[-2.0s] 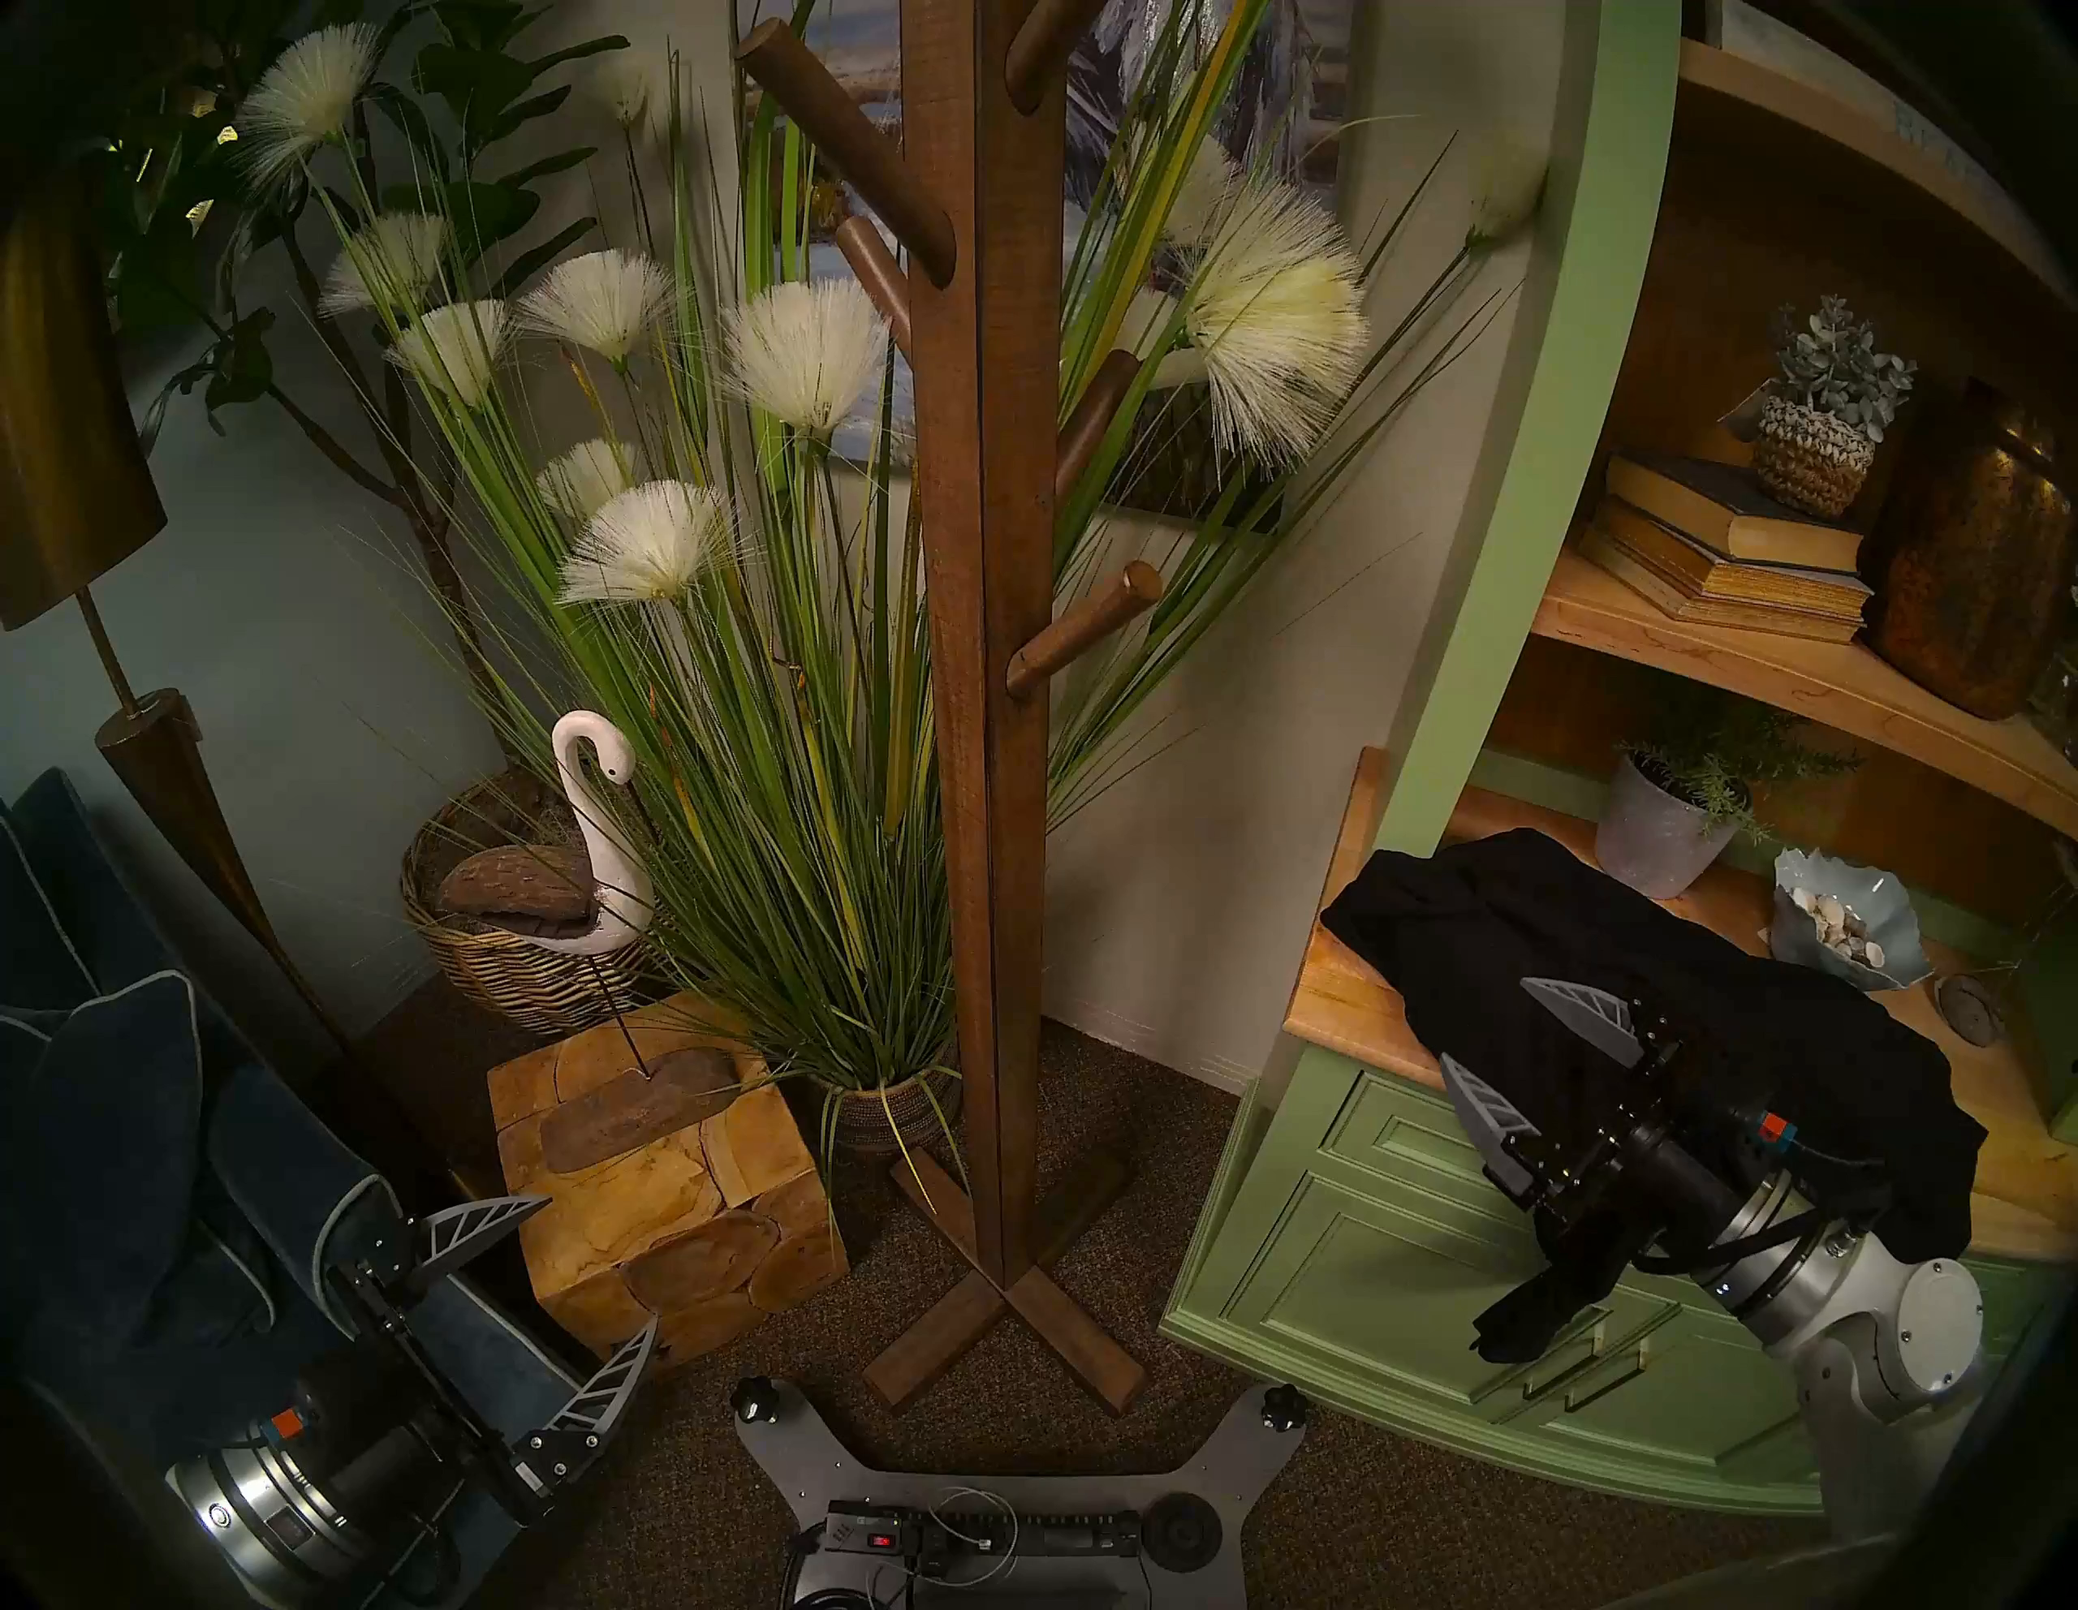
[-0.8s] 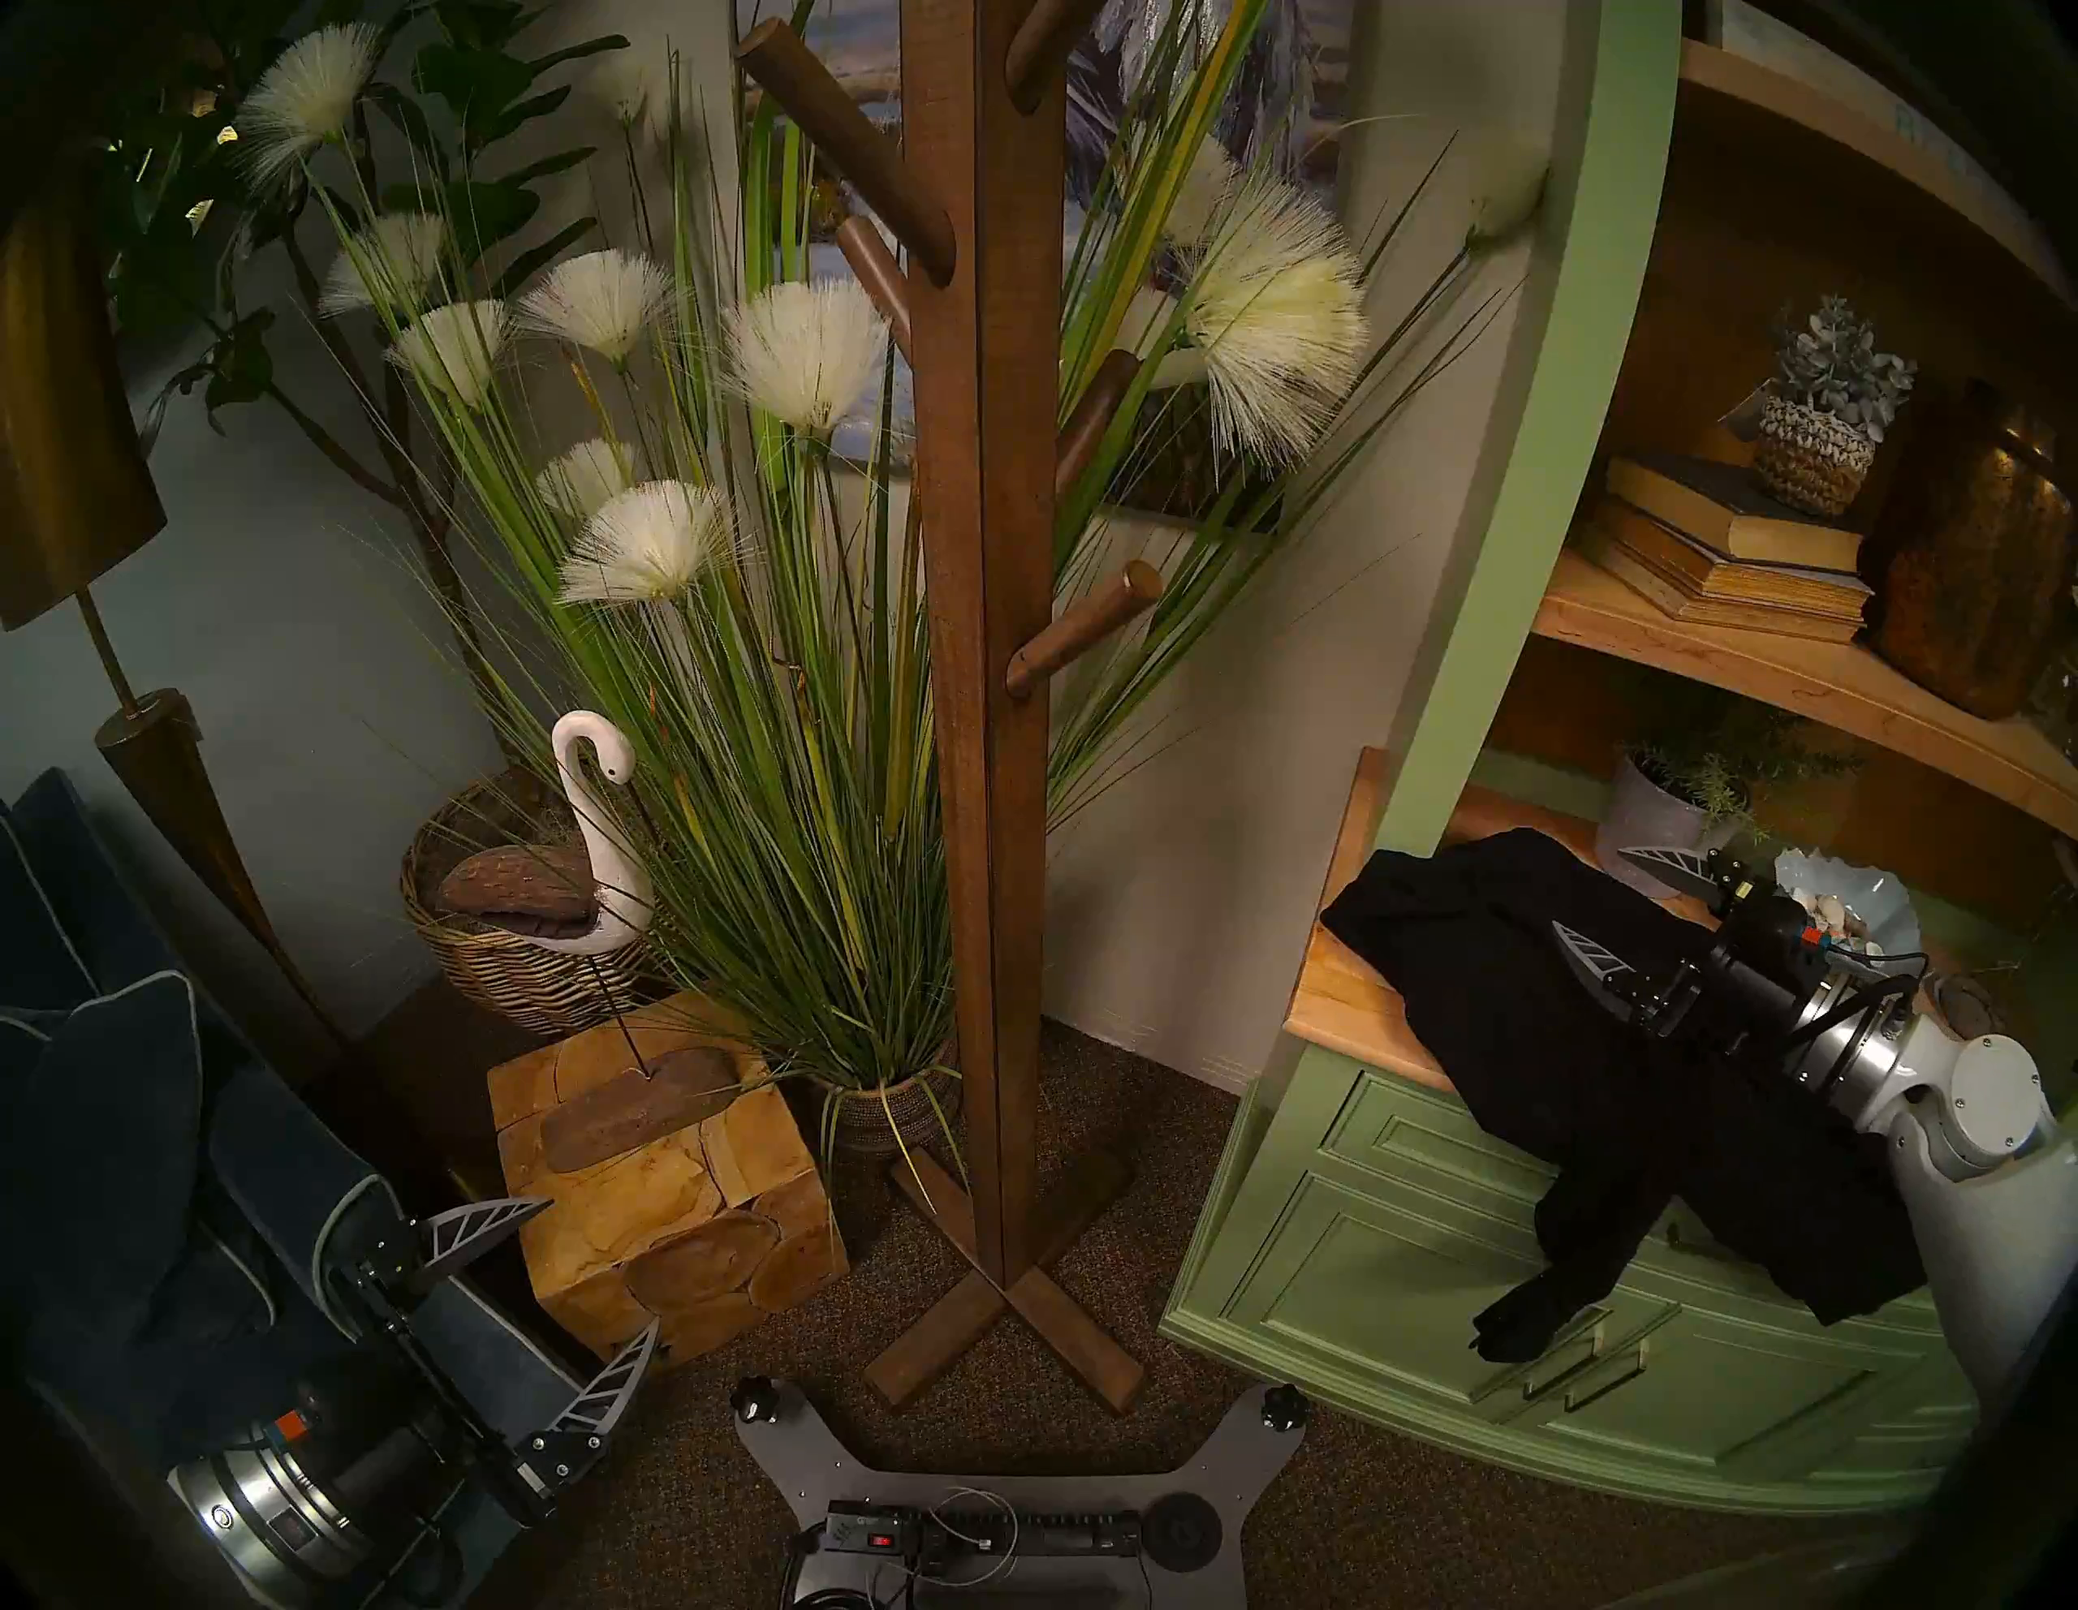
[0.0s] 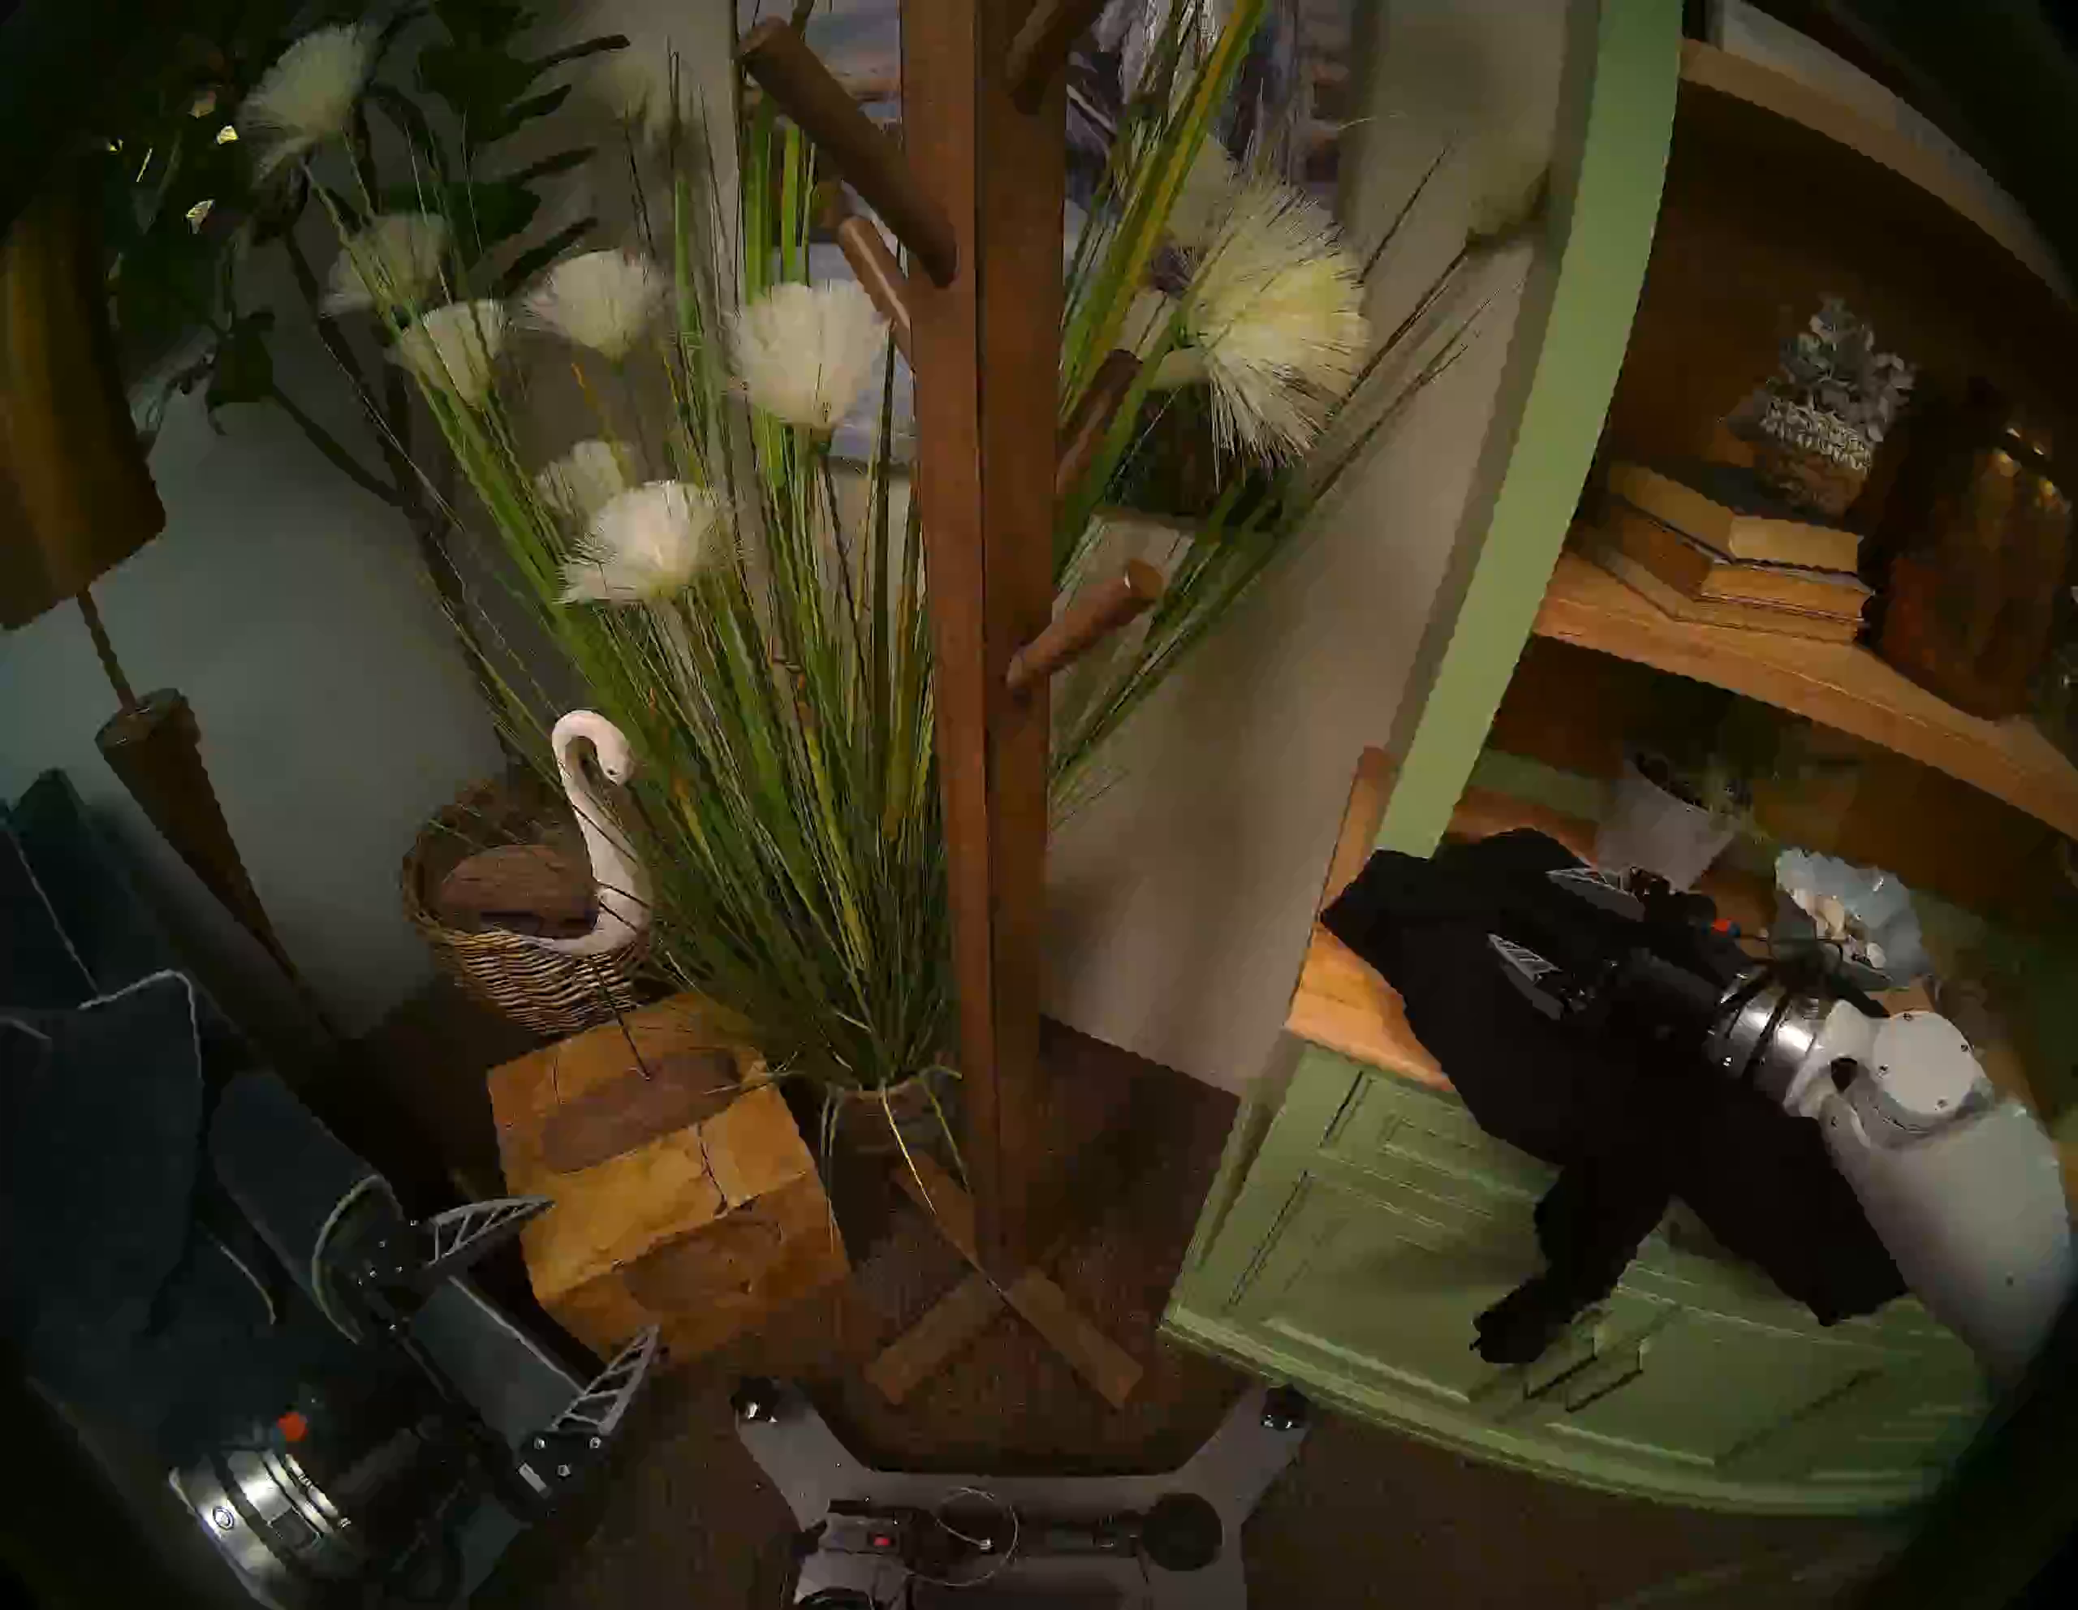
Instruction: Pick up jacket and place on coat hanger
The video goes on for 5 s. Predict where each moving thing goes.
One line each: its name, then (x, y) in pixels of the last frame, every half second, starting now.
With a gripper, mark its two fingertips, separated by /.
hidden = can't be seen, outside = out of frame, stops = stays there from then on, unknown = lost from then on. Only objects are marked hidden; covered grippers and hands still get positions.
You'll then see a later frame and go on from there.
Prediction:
black jacket: (1643, 1061) (1643, 1061) (1642, 1061) (1640, 1061) (1638, 1061) (1634, 1063) (1620, 1065) (1598, 1065) (1545, 1026) (1490, 984) (1427, 968)
robot's right gripper: (1598, 901)/(1541, 962) (1623, 909)/(1564, 963) (1594, 941)/(1535, 990) (1574, 913)/(1513, 959) (1559, 912)/(1500, 952) (1540, 914)/(1491, 954) (1528, 939)/(1520, 948) (1506, 918)/(1502, 926) (1489, 849)/(1483, 857) (1501, 777)/(1493, 785) (1427, 828)/(1418, 837)

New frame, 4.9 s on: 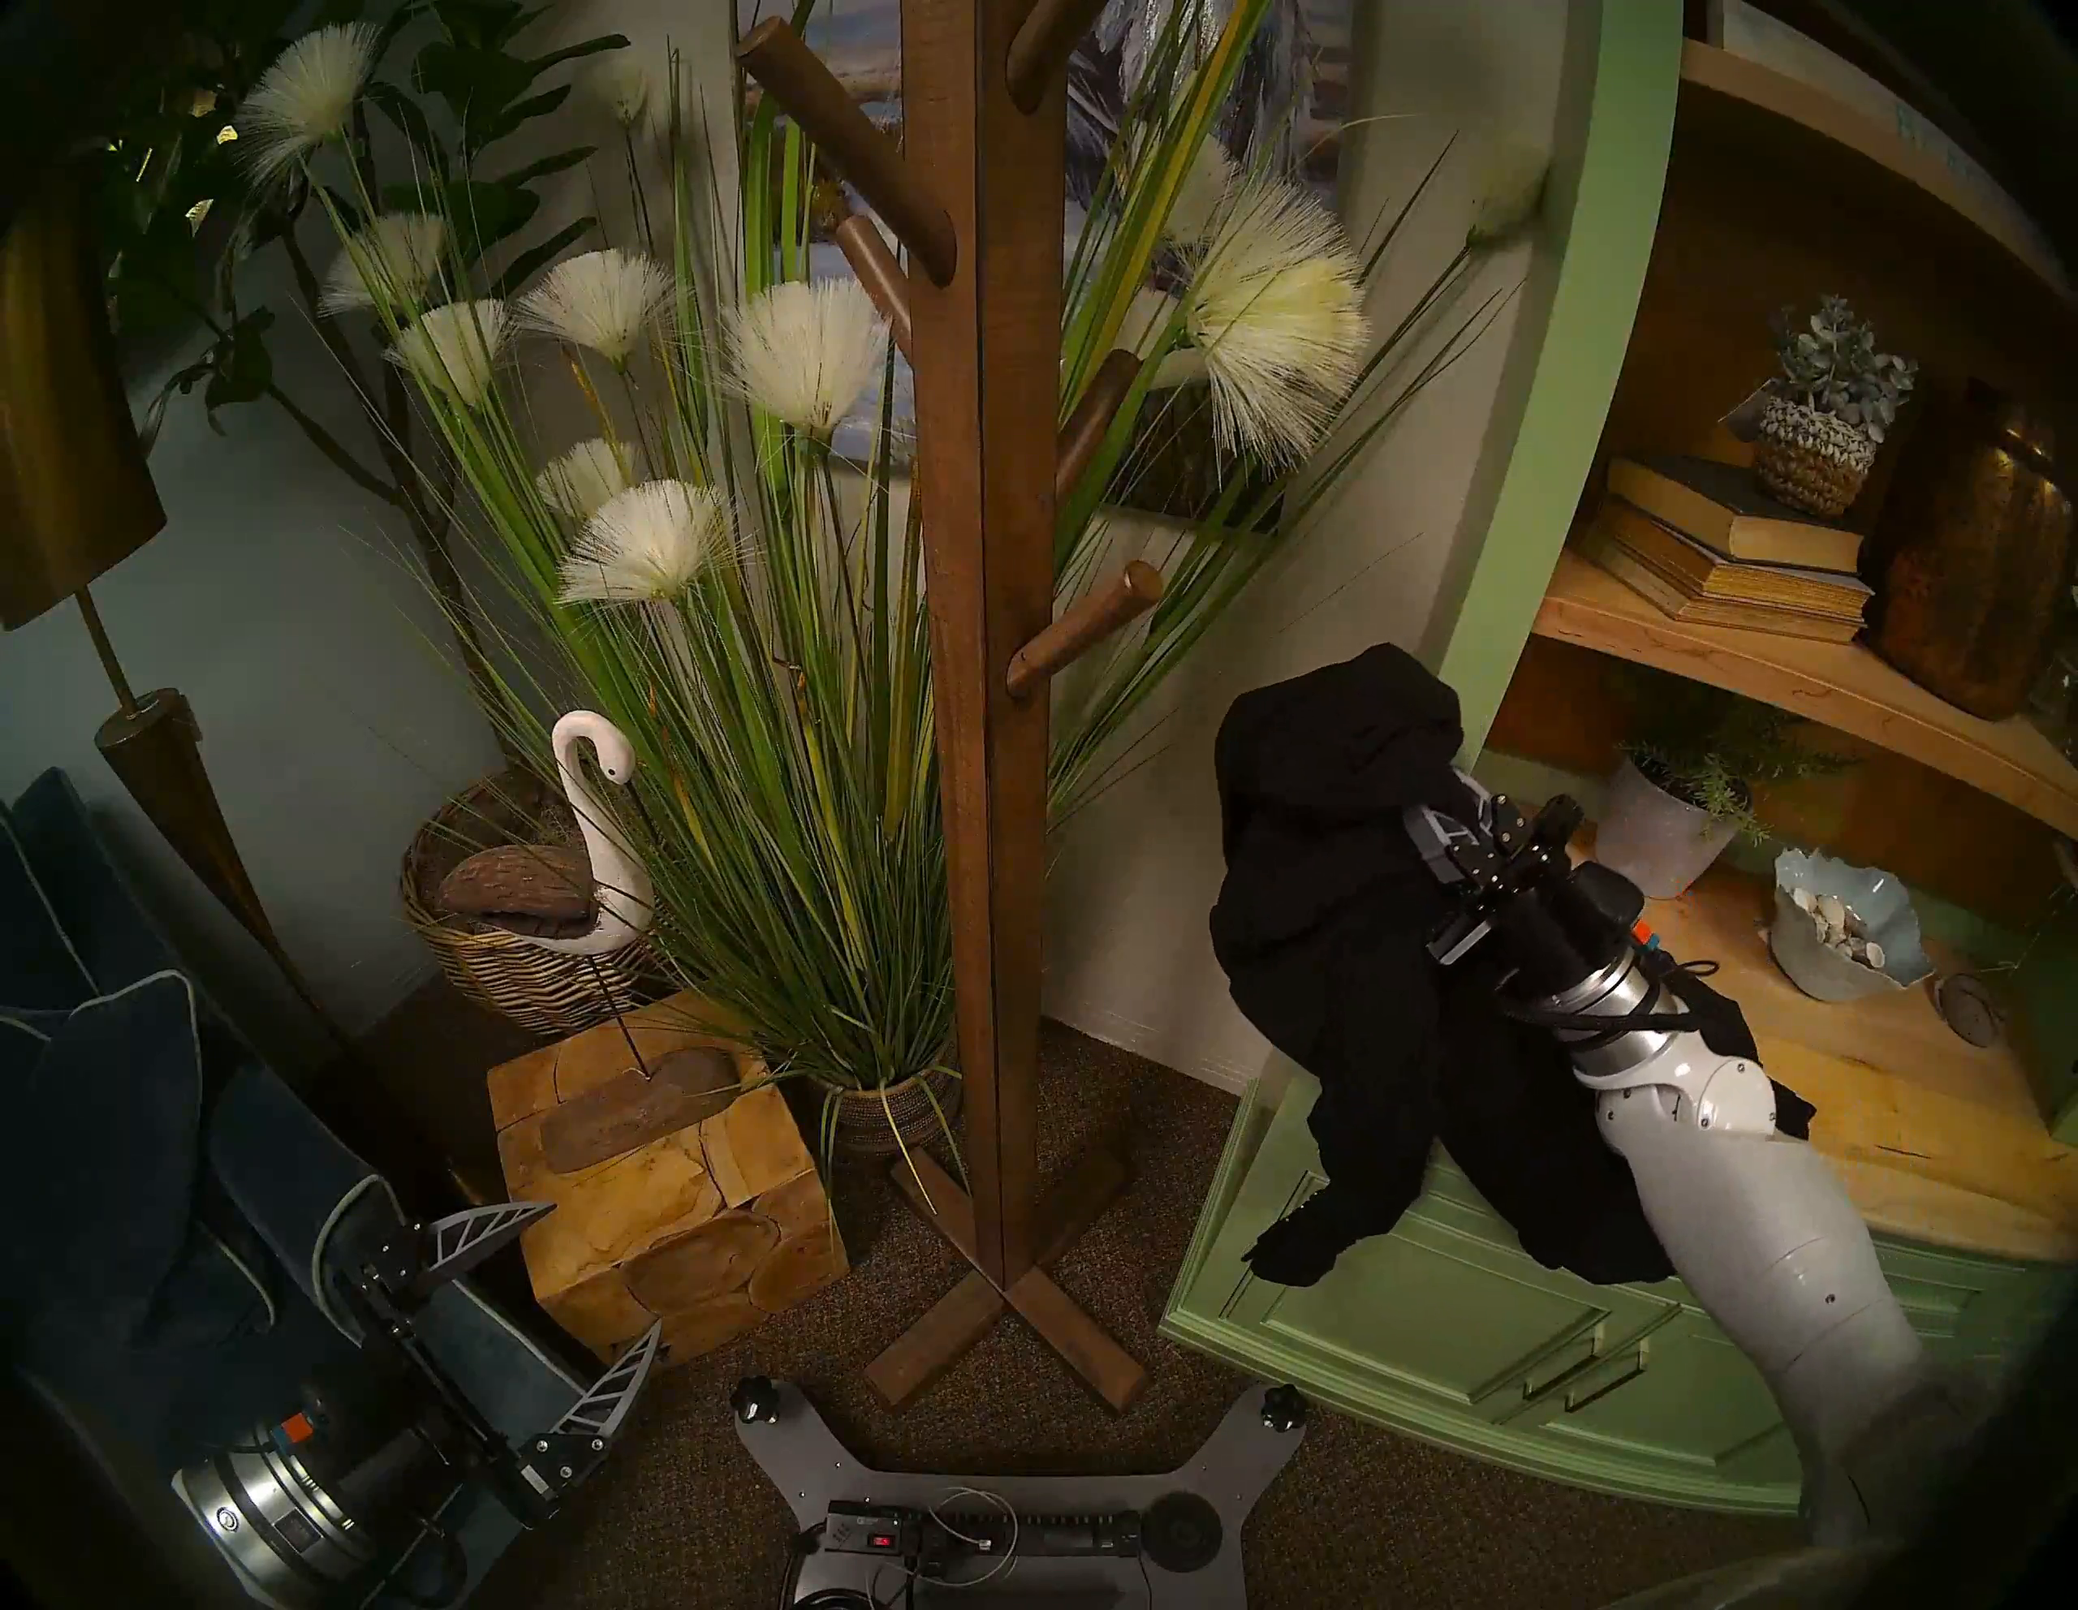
black jacket: (1435, 974) (1395, 946) (1354, 919) (1360, 772) (1474, 656) (1344, 660) (1295, 664) (1291, 742) (1328, 730) (1271, 805) (1182, 789)
robot's right gripper: (1450, 803)/(1441, 812) (1415, 810)/(1406, 820) (1462, 701)/(1451, 712) (1594, 552)/(1580, 565) (1713, 413)/(1698, 427) (1552, 360)/(1537, 369) (1457, 387)/(1443, 394) (1467, 453)/(1454, 460) (1539, 428)/(1525, 436) (1461, 483)/(1447, 490) (1318, 516)/(1306, 525)

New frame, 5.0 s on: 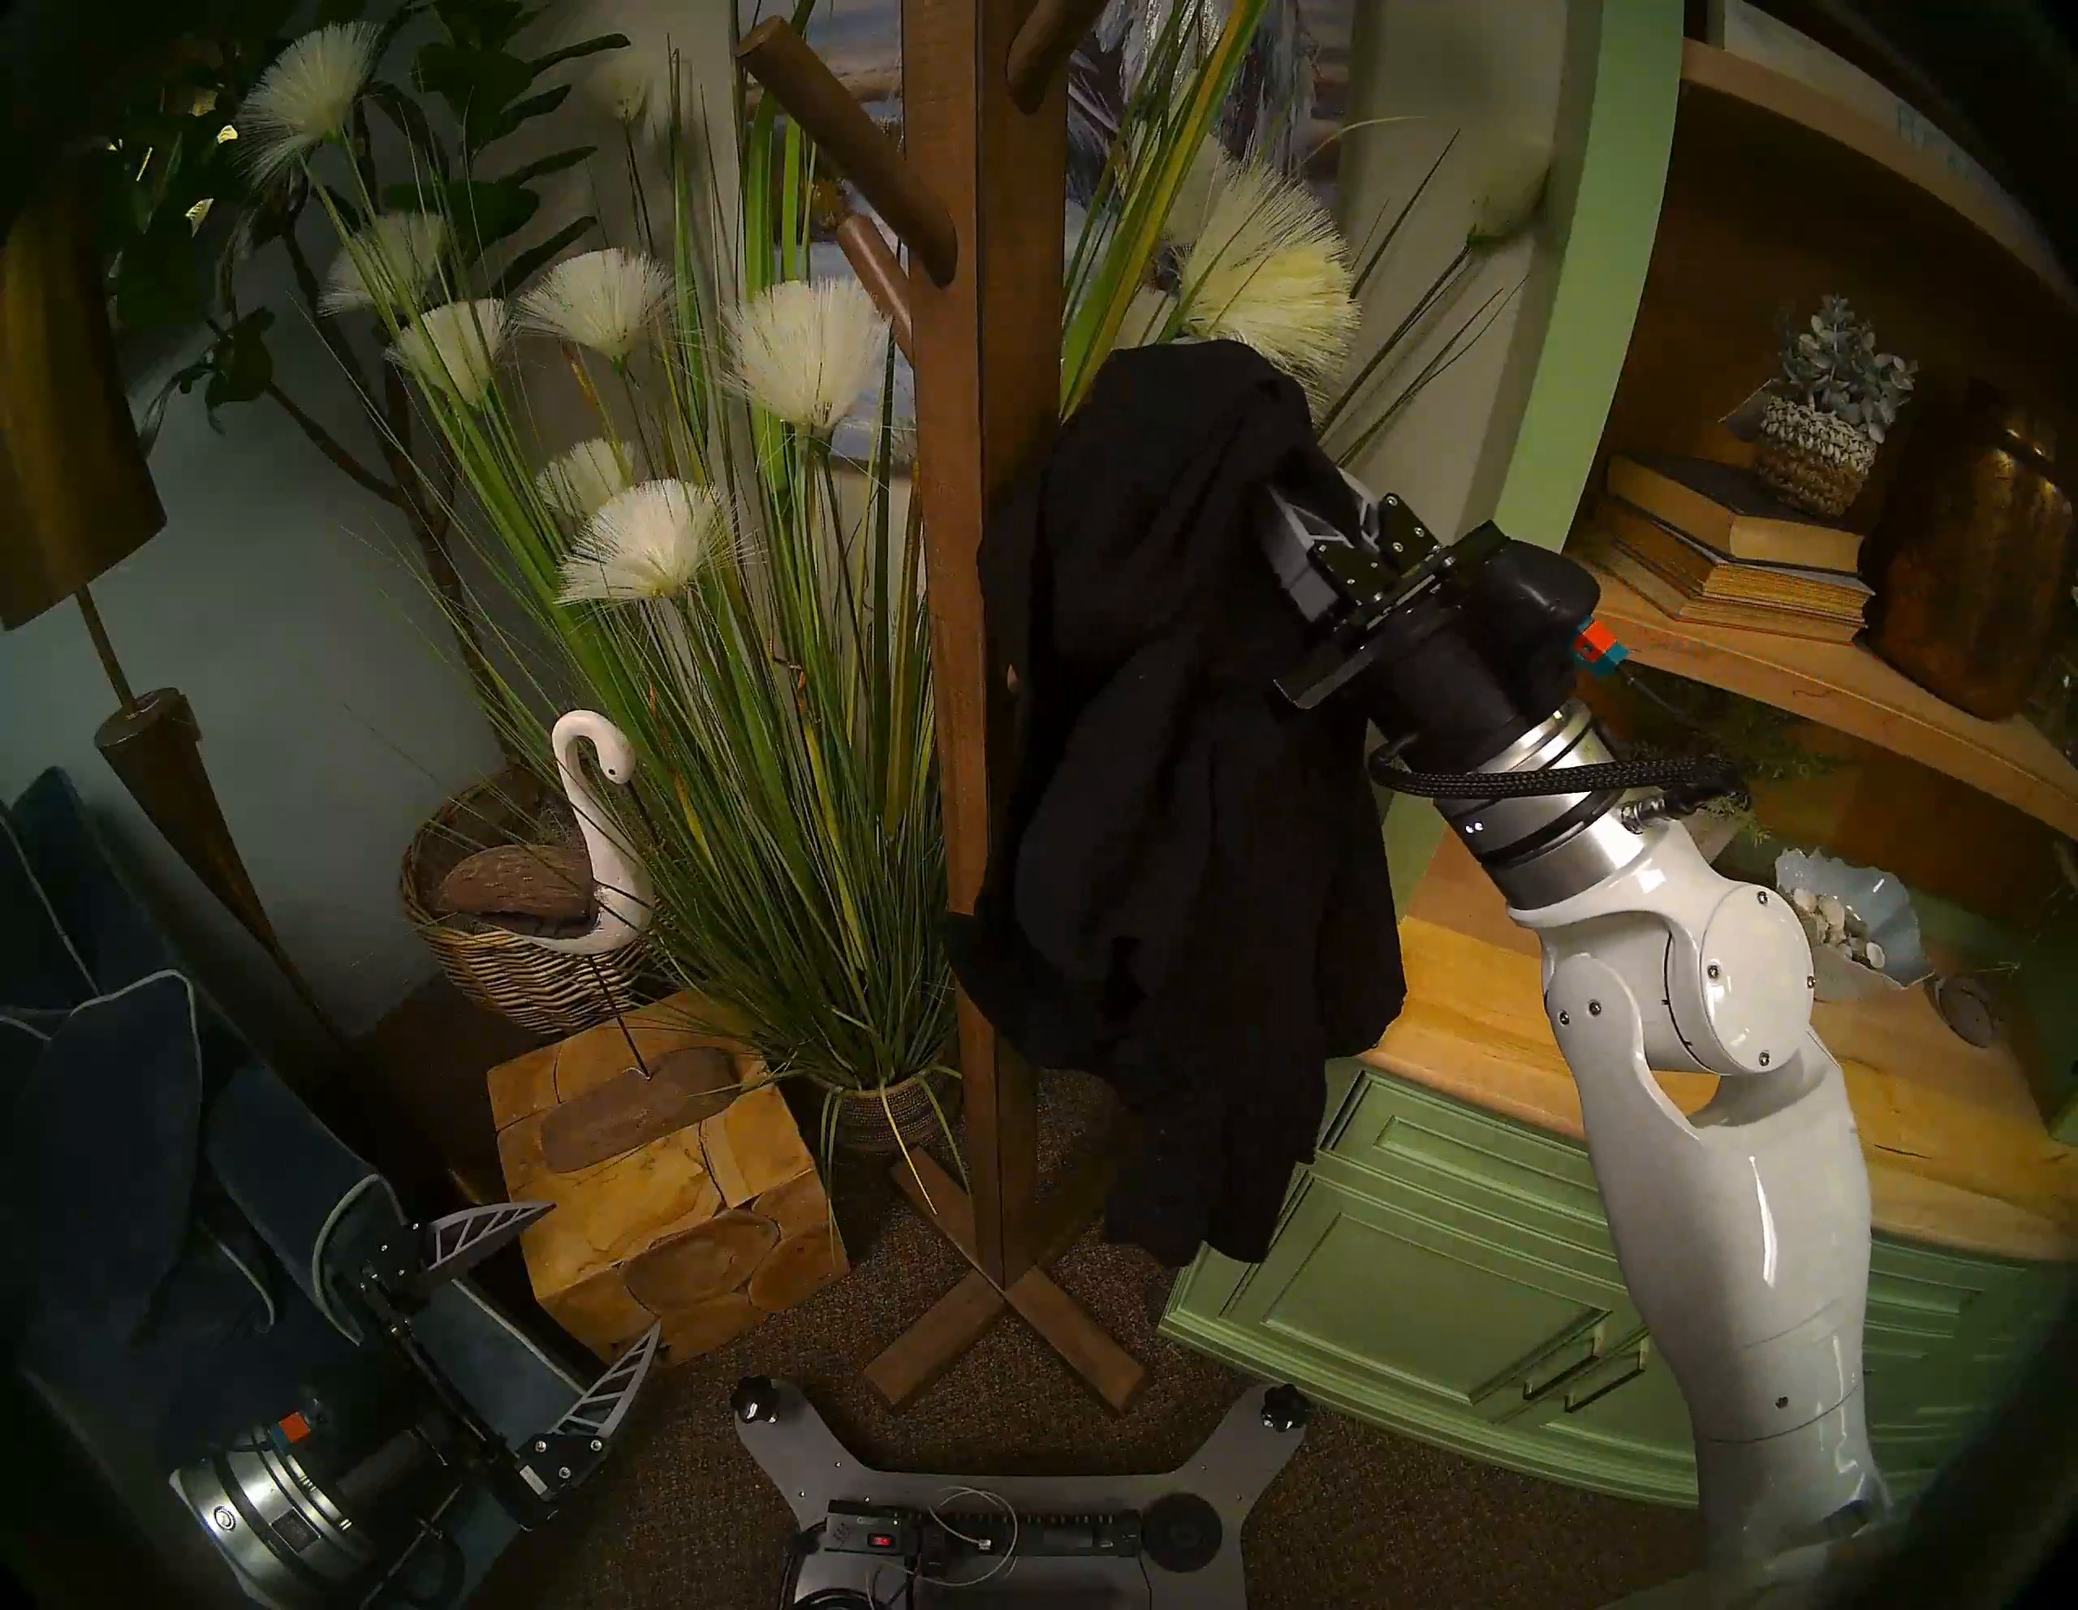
black jacket: (1182, 789) (1178, 856) (1168, 906) (1144, 919) (1113, 913) (1092, 915) (1086, 932) (1080, 948) stops
robot's right gripper: (1318, 516)/(1306, 525) (1288, 628)/(1277, 637) (1272, 670)/(1263, 680) (1264, 689)/(1254, 698) (1271, 688)/(1247, 711) (1278, 732)/(1259, 749) (1308, 816)/(1236, 897) (1516, 709)/(1420, 796) (1804, 710)/(1713, 769) (1851, 805)/(1796, 807) (1779, 821)/(1715, 830)

